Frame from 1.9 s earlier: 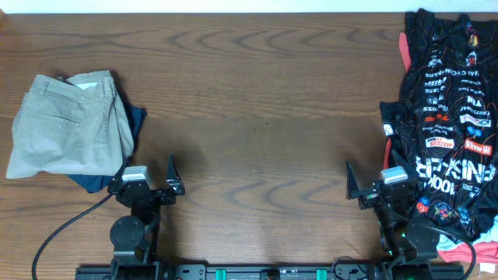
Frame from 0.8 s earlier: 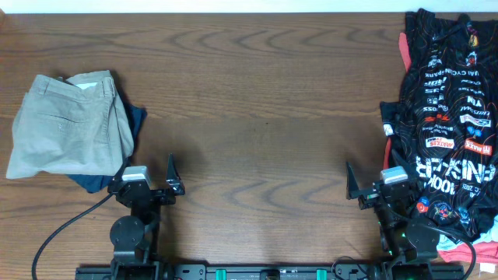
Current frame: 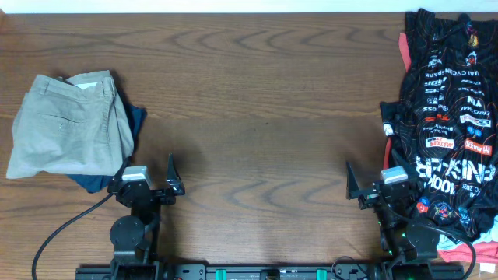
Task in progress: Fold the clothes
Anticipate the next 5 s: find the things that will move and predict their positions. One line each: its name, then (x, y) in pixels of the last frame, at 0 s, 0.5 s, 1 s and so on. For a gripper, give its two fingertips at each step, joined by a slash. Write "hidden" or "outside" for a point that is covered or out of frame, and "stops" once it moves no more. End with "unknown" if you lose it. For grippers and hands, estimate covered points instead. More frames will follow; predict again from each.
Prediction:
robot's left gripper: (128, 160)/(170, 157) (132, 169)/(172, 165) (129, 170)/(171, 164) (138, 172)/(177, 167) stops
robot's right gripper: (348, 163)/(391, 151) (355, 160)/(396, 155) (361, 144)/(401, 144) (380, 150)/(407, 156) (393, 164)/(409, 170) (392, 163)/(405, 168) (390, 161)/(403, 165) (390, 165)/(400, 169) (394, 168)/(395, 168) (406, 138)/(406, 138) (401, 124)/(401, 124)

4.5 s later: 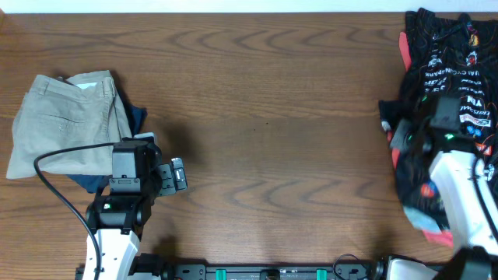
black printed cycling jersey: (447, 121) (445, 119) (443, 117) (442, 116) (442, 115) (441, 107) (419, 107) (371, 131) (361, 138) stops
red garment: (440, 143) (437, 141) (434, 139) (433, 138) stops
robot's left gripper: (140, 172)/(179, 166) (140, 172)/(179, 166) (140, 172)/(179, 166) (140, 172)/(179, 166) (140, 172)/(179, 166) (140, 172)/(179, 166) (140, 172)/(179, 166) (141, 171)/(180, 166) (168, 169)/(201, 161) (207, 183)/(237, 170) (256, 169)/(258, 168)
robot's right gripper: (406, 138)/(406, 138) (401, 124)/(401, 124) (398, 130)/(409, 133) (397, 147)/(412, 152) (406, 147)/(406, 147) (406, 79)/(406, 79) (346, 74)/(346, 74) (273, 105)/(292, 91) (316, 97)/(355, 90) (341, 101)/(381, 101) (342, 102)/(382, 102)

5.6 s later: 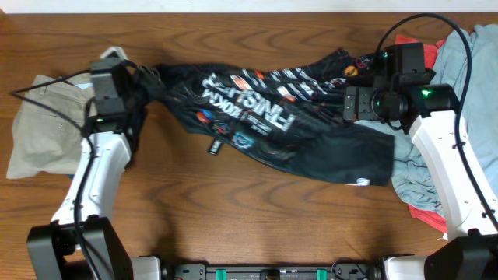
black printed cycling jersey: (288, 113) (274, 112) (274, 112) (263, 110) (254, 112) (253, 113) (253, 113) (250, 112) stops
red garment: (425, 138) (425, 138) (425, 138) (425, 138) (424, 138) (423, 138) (423, 138) (423, 138) (423, 138) (426, 138) (442, 135)
light blue garment: (447, 128) (447, 128) (447, 128) (446, 128) (446, 128) (446, 128) (446, 128) (446, 128) (446, 128) (449, 128) (468, 128)
robot's left gripper: (141, 79)/(156, 69) (185, 153)/(214, 137) (257, 166)/(286, 157) (266, 160)/(267, 160) (202, 161)/(221, 143) (229, 162)/(256, 152) (250, 153)/(251, 152) (219, 172)/(220, 172) (185, 159)/(186, 159) (186, 165)/(187, 165) (186, 165)/(187, 165)
robot's right gripper: (346, 102)/(386, 103) (348, 102)/(388, 103) (348, 104)/(388, 105) (349, 105)/(389, 106) (349, 105)/(389, 106) (353, 105)/(393, 107) (353, 105)/(393, 107) (356, 107)/(397, 110) (363, 121)/(368, 121) (375, 148)/(378, 149) (447, 182)/(452, 186)

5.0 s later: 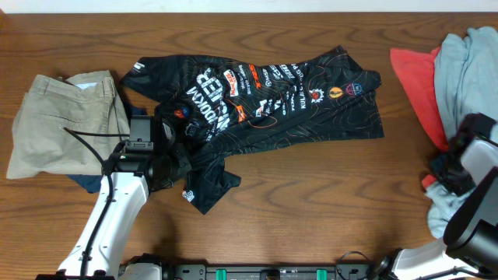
black printed cycling jersey: (247, 110) (247, 110) (247, 110) (247, 110) (247, 110) (247, 108) (256, 102) (292, 98) (289, 104) (278, 71) (246, 21)
robot's left gripper: (186, 165)/(187, 165) (186, 165)/(187, 165) (186, 165)/(187, 165) (186, 165)/(187, 165) (186, 165)/(187, 165) (186, 165)/(187, 165) (173, 118)/(174, 117) (139, 82)/(140, 82) (145, 57)/(146, 57) outside outside
robot's right gripper: (447, 182)/(452, 186) (401, 130)/(421, 143) (369, 125)/(389, 133) (367, 128)/(380, 133) (365, 135)/(365, 135) (374, 128)/(374, 128) (421, 83)/(421, 83) outside outside outside outside

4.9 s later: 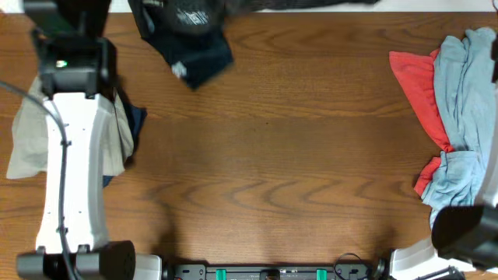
black printed cycling jersey: (237, 14) (279, 48) (279, 98) (278, 111) (276, 101) (275, 94) stops
robot's left gripper: outside (167, 65)/(168, 65) (191, 166)/(192, 166) (190, 202)/(191, 202) (189, 147)/(189, 147) (185, 120)/(191, 118) (175, 151)/(200, 141) (185, 165)/(211, 158) (208, 167)/(209, 167) (175, 89)/(201, 77) (171, 159)/(196, 148)
robot's right gripper: outside (462, 35)/(462, 35) (432, 118)/(432, 118) (421, 150)/(421, 150) (420, 115)/(420, 115) (414, 91)/(414, 91) (400, 97)/(416, 104) (389, 125)/(405, 132) stops

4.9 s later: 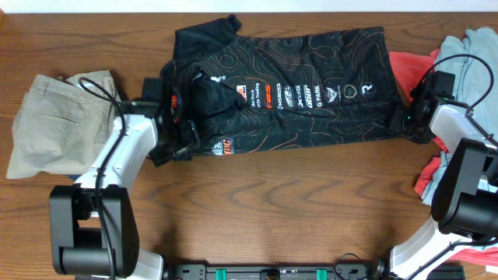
black printed cycling jersey: (277, 91) (276, 92) (267, 105) stops
robot's left gripper: (170, 155)/(197, 143) (170, 158)/(177, 155) (159, 181)/(164, 179) (148, 185)/(161, 181) (148, 181)/(162, 177) (149, 180)/(164, 176) (149, 180)/(164, 176) (149, 180)/(165, 175) (149, 179)/(165, 174) (149, 178)/(165, 173) (151, 175)/(168, 170)
robot's right gripper: (390, 126)/(405, 132) (390, 126)/(405, 132) (401, 131)/(411, 135) (400, 131)/(417, 139) (403, 114)/(417, 120) (388, 119)/(400, 124) (391, 118)/(395, 119) (393, 117)/(395, 118) (392, 95)/(392, 95) (384, 104)/(393, 109) (394, 127)/(406, 133)

